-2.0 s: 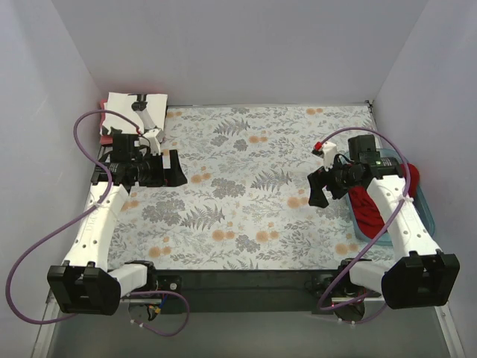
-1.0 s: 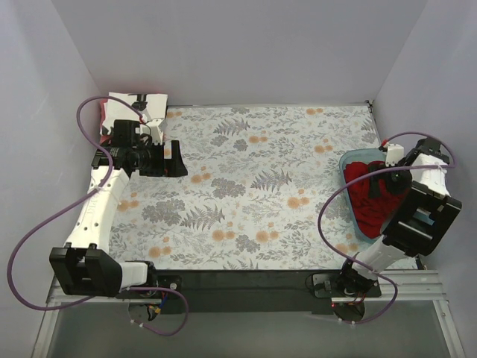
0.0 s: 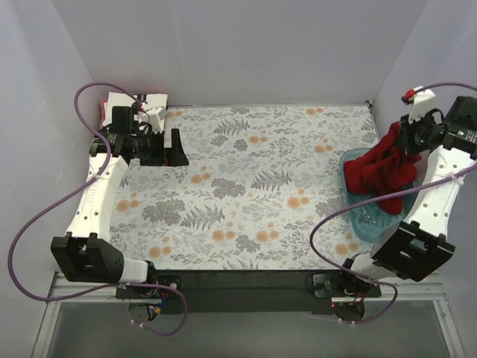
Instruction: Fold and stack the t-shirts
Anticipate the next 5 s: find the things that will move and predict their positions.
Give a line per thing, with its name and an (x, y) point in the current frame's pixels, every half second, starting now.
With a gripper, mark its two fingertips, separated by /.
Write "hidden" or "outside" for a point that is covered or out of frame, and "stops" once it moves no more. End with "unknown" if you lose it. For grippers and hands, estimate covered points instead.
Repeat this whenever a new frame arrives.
red t-shirt: (384, 169) (314, 142) (286, 154) (268, 174) (251, 193) (248, 194) (244, 192) (239, 189) (239, 189) (240, 194) (239, 219)
robot's left gripper: (166, 162)/(189, 162) (162, 165)/(187, 164) (160, 162)/(185, 162) (182, 186)/(199, 194) (223, 218)/(232, 236) (236, 225)/(243, 243) (220, 209)/(221, 210) (167, 177)/(168, 178) (164, 180)/(165, 180) (155, 178)/(157, 179) (157, 200)/(158, 200)
robot's right gripper: (396, 141)/(396, 141) (323, 93)/(323, 93) (274, 97)/(274, 97) (278, 184)/(289, 173) (288, 215)/(296, 208) (275, 214)/(283, 208) (280, 204)/(280, 204) (305, 204)/(305, 204) (308, 192)/(308, 192) (328, 187)/(328, 187) (324, 246)/(324, 241)

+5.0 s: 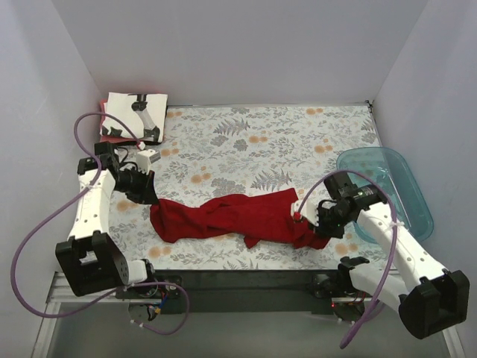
red t-shirt: (239, 219) (241, 221) (241, 221) (241, 221) (244, 220) (249, 218) (253, 216) (246, 212) stops
robot's left gripper: (158, 201)/(159, 202) (158, 194)/(159, 195) (162, 196)/(163, 196) (162, 194)/(163, 195) (157, 181)/(162, 181) (160, 217)/(171, 225) (171, 215)/(178, 222) (177, 175)/(178, 176) (154, 155)/(164, 156) (174, 160)/(178, 161) (180, 161)/(188, 163)
robot's right gripper: (321, 236)/(321, 236) (309, 226)/(311, 206) (291, 190)/(295, 181) (288, 196)/(291, 187) (293, 194)/(293, 194) (303, 192)/(303, 192) stops

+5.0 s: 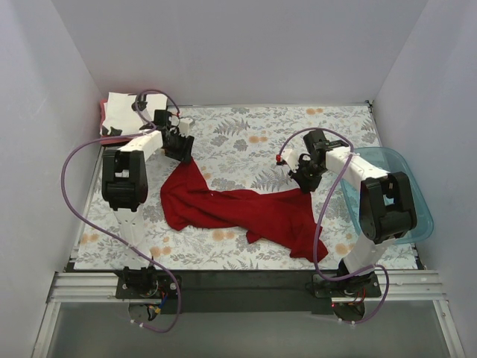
red t-shirt: (243, 210) (243, 210) (243, 210) (242, 200) (227, 141) (217, 116) (220, 124) (226, 151) (226, 223) (235, 218) (238, 219)
robot's left gripper: (182, 159)/(190, 162) (183, 155)/(192, 158) (189, 155)/(191, 156) (178, 150)/(179, 150) (102, 77)/(104, 77) (48, 48)/(51, 48) (43, 26)/(45, 26) outside outside (114, 122)/(116, 122) (148, 139)/(149, 139)
robot's right gripper: (303, 191)/(303, 191) (303, 192)/(303, 192) (304, 193)/(304, 193) (305, 178)/(305, 178) (329, 103)/(329, 103) (377, 66)/(377, 66) (367, 51)/(367, 51) outside (476, 61)/(476, 61) (321, 118)/(321, 118) (299, 134)/(299, 134)

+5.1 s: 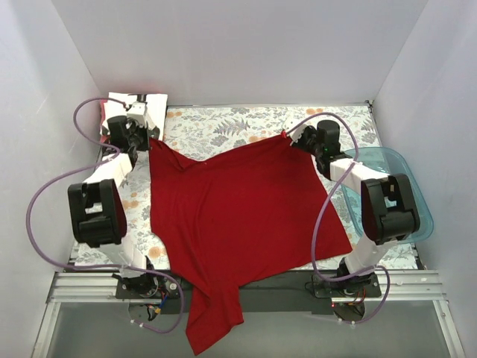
red t-shirt: (238, 219) (238, 213) (239, 216) (243, 226) (243, 229) (241, 229) (241, 229) (241, 229) (233, 219) (224, 210) (224, 210)
robot's left gripper: (148, 137)/(149, 137) (147, 131)/(148, 131) (158, 154)/(159, 154) (163, 190)/(165, 190) (165, 213)/(166, 214) (158, 199)/(170, 205) (148, 191)/(159, 191) (153, 196)/(154, 196) (143, 171)/(144, 171) (135, 151)/(146, 151) (175, 186)/(185, 192)
robot's right gripper: (299, 132)/(299, 132) (298, 125)/(298, 125) (306, 133)/(306, 133) (311, 146)/(311, 146) (313, 157)/(313, 157) (308, 156)/(312, 140) (297, 161)/(299, 155) (301, 160)/(304, 154) (300, 152)/(303, 146) (297, 144)/(303, 133) (300, 163)/(303, 153)

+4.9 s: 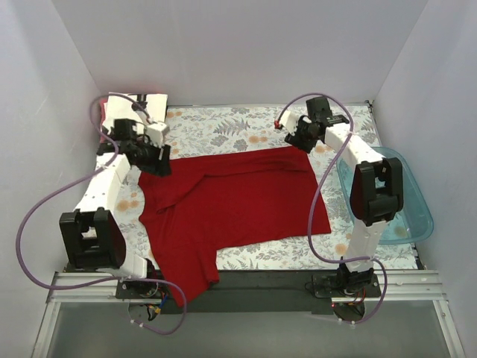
robot's left gripper: (160, 168)/(171, 172) (176, 194)/(186, 201) (181, 189)/(188, 195) (183, 184)/(184, 185) (167, 171)/(169, 172) (162, 161)/(170, 164) (163, 196)/(173, 196) (163, 201)/(177, 198) (162, 200)/(176, 198) stops
robot's right gripper: (299, 149)/(303, 139) (299, 169)/(301, 160) (296, 170)/(299, 161) (296, 170)/(299, 161) (296, 170)/(299, 161) (283, 157)/(288, 147) (202, 173)/(213, 169) (190, 184)/(202, 185) (184, 184)/(194, 186) (185, 186)/(188, 187) (189, 187)/(189, 187)

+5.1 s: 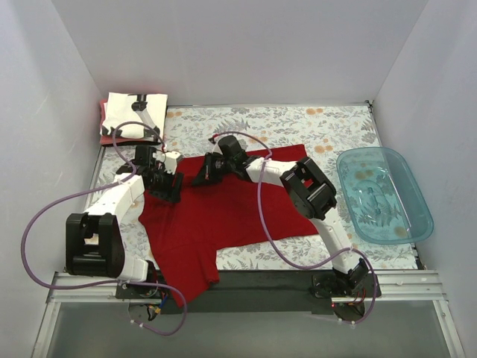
robot's left gripper: (167, 195)/(179, 200) (165, 201)/(174, 205) (147, 196)/(155, 196) (145, 186)/(148, 186) (151, 191)/(152, 191) (141, 188)/(143, 187) (144, 185)/(152, 186) (159, 209)/(166, 208) (159, 209)/(167, 207) (160, 207)/(161, 207) (156, 197)/(157, 197)
robot's right gripper: (192, 183)/(192, 183) (197, 188)/(197, 188) (201, 192)/(201, 192) stops

